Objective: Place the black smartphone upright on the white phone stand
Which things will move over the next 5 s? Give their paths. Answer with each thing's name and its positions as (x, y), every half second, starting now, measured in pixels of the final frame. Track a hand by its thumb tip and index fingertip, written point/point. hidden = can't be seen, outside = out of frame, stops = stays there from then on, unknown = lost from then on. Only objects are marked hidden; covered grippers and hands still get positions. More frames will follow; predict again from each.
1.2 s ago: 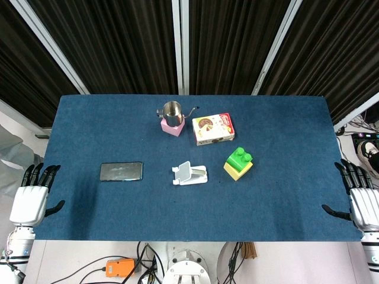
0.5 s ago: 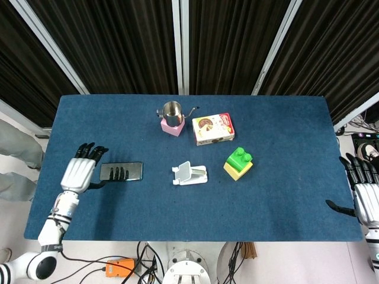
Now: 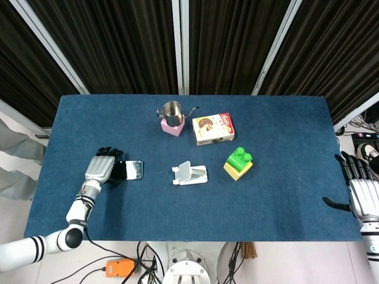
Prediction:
black smartphone: (122, 170) (125, 169) (127, 169) (129, 165) (147, 162) (168, 163) (180, 164) (184, 166) (185, 167) (186, 168) (188, 169)
left robot hand: (120, 180)/(123, 154) (124, 179)/(129, 157) (127, 179)/(132, 158) (130, 176)/(133, 153) (149, 176)/(150, 150) (170, 176)/(170, 149) (184, 176)/(182, 151) (190, 177)/(187, 153) (190, 178)/(187, 154) (181, 181)/(179, 148) (167, 181)/(166, 140)
right robot hand: (323, 198)/(335, 155) (322, 197)/(333, 155) (323, 199)/(335, 156) (324, 199)/(336, 157) (327, 200)/(340, 158) (329, 202)/(343, 159) (330, 203)/(345, 160) (330, 204)/(344, 161) (329, 204)/(344, 161) (331, 203)/(346, 161) (333, 202)/(348, 160)

